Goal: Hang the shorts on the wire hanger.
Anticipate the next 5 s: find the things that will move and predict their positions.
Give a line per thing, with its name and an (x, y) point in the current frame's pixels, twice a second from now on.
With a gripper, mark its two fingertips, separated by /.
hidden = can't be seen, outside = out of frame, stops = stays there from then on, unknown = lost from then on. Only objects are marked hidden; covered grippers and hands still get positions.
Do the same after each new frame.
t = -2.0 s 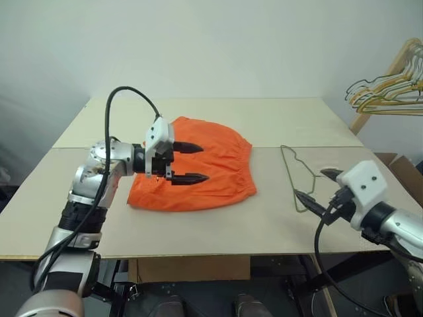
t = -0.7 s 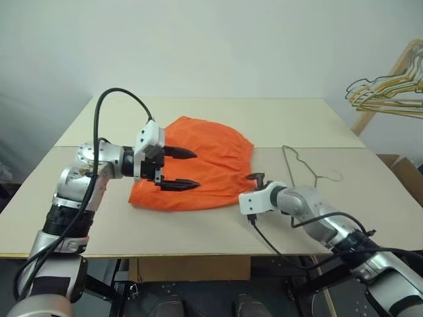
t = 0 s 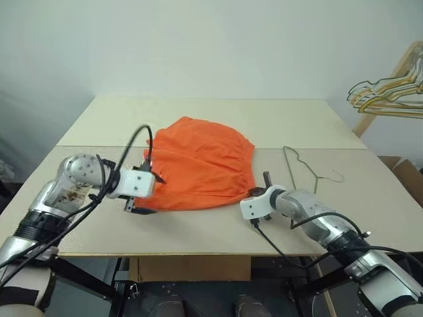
orange shorts: (196, 166) (198, 166) (204, 176) (206, 197) stops
green wire hanger: (303, 178) (303, 178) (303, 178) (303, 178) (303, 178) (303, 178) (290, 176) (272, 174) (254, 172) (248, 154) (247, 149)
left gripper: (166, 184)/(159, 212) (156, 198)/(153, 203) (155, 219)/(153, 222) (155, 250)/(153, 253) (162, 222)/(143, 253) (208, 160)/(210, 188) (207, 152)/(212, 177) (206, 144)/(212, 167) (206, 143)/(213, 164) (208, 173)/(211, 191) (206, 179)/(206, 182)
right gripper: (249, 191)/(249, 194) (249, 188)/(249, 192) (261, 198)/(261, 201) (265, 219)/(266, 223) (288, 210)/(283, 240) (315, 180)/(304, 197) (308, 176)/(303, 188) (303, 171)/(301, 178) (293, 162)/(293, 165) (290, 144)/(290, 147) (290, 140)/(289, 147)

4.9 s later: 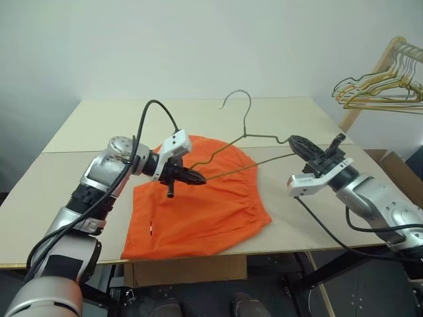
green wire hanger: (246, 148) (249, 151) (252, 166) (249, 170) (292, 182) (329, 191) (322, 195) (315, 199) (306, 200) (294, 195) (282, 191)
left gripper: (206, 180)/(206, 183) (207, 176)/(207, 179) (204, 178)/(204, 180) (202, 180)/(202, 183) (200, 162)/(201, 179) (202, 148)/(201, 178) (202, 153)/(201, 184) (202, 157)/(200, 189) (202, 159)/(200, 191) (200, 160)/(198, 192) (198, 160)/(197, 192)
right gripper: (290, 137)/(290, 141) (290, 151)/(286, 172) (290, 162)/(286, 193) (283, 185)/(282, 188) (310, 213)/(310, 216) (330, 234)/(330, 237) (324, 237)/(324, 240) (317, 239)/(317, 242) (310, 239)/(310, 241) (297, 232)/(297, 234) (284, 225)/(284, 227)

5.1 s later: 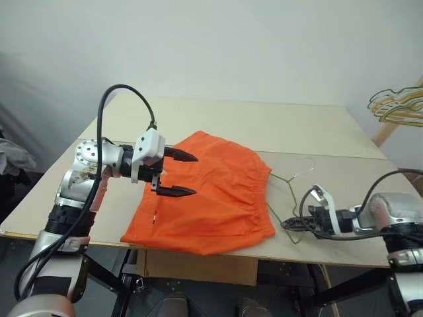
orange shorts: (202, 197) (196, 198) (190, 199) (186, 200) (186, 200) (187, 201) (185, 201) (180, 205) (187, 208) (203, 211) (214, 212)
green wire hanger: (280, 191) (258, 181) (236, 171) (222, 164) (219, 168) (222, 169) (224, 163) (227, 156) (227, 157) (225, 163) (220, 179)
left gripper: (198, 160)/(197, 192) (197, 153)/(192, 183) (196, 145)/(186, 174) (195, 146)/(185, 170) (191, 161)/(187, 167) (189, 164)/(187, 166) (189, 163)/(188, 165) (190, 161)/(189, 163) (191, 160)/(189, 163) (191, 164)/(189, 167) (185, 175)/(183, 177)
right gripper: (281, 223)/(281, 225) (271, 210)/(271, 213) (262, 198)/(262, 201) (256, 189)/(256, 192) (256, 188)/(256, 192) (272, 186)/(266, 201) (328, 191)/(310, 207) (281, 213)/(268, 222) (242, 212)/(241, 214) (269, 206)/(267, 208) (280, 200)/(278, 205)

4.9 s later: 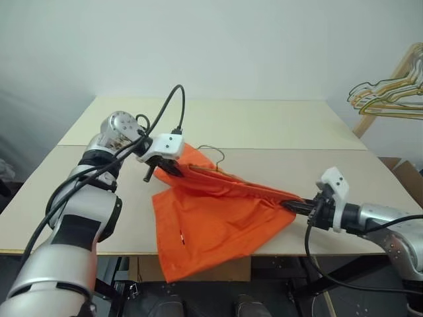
orange shorts: (215, 212) (212, 213) (210, 214) (211, 214) (212, 214) (213, 213) (215, 213) (215, 214) (217, 214) (226, 211) (235, 209)
green wire hanger: (220, 178) (221, 182) (222, 183) (222, 182) (228, 179) (234, 177) (239, 176) (241, 180) (245, 186) (247, 175) (249, 165)
left gripper: (185, 174)/(183, 177) (187, 176)/(185, 179) (187, 178)/(185, 180) (188, 177)/(186, 180) (184, 171)/(182, 178) (181, 165)/(179, 176) (178, 166)/(176, 169) (174, 157)/(172, 160) (169, 146)/(167, 149) (188, 147)/(183, 161) (208, 148)/(199, 172)
right gripper: (280, 201)/(280, 204) (278, 193)/(270, 208) (260, 160)/(248, 180) (219, 178)/(217, 182) (224, 176)/(223, 179) (230, 173)/(229, 176) (235, 171)/(235, 174) (238, 177)/(237, 180) (245, 182)/(244, 185) (245, 172)/(244, 175) (246, 162)/(245, 165)

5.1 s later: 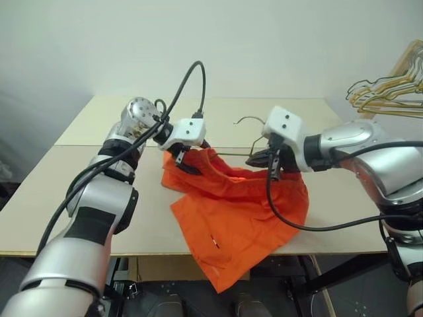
orange shorts: (237, 208) (237, 207) (237, 206) (237, 206) (248, 208) (259, 210) (350, 205) (400, 211) (405, 230) (403, 236) (403, 236)
green wire hanger: (250, 163) (249, 162) (249, 160) (249, 160) (278, 163) (307, 166) (420, 185) hidden hidden hidden hidden
left gripper: (211, 149)/(202, 174) (209, 158)/(205, 171) (208, 163)/(206, 166) (208, 163)/(206, 166) (206, 130)/(209, 145) (205, 96)/(211, 124) (236, 94)/(249, 118) (238, 105)/(250, 131) (237, 106)/(247, 133) (235, 107)/(245, 135) (225, 109)/(236, 137)
right gripper: (246, 160)/(245, 163) (262, 153)/(255, 167) (282, 143)/(268, 172) (288, 180)/(287, 183) (305, 194)/(304, 197) (323, 209)/(321, 211) (404, 230)/(403, 233) outside outside outside (387, 106)/(375, 137)

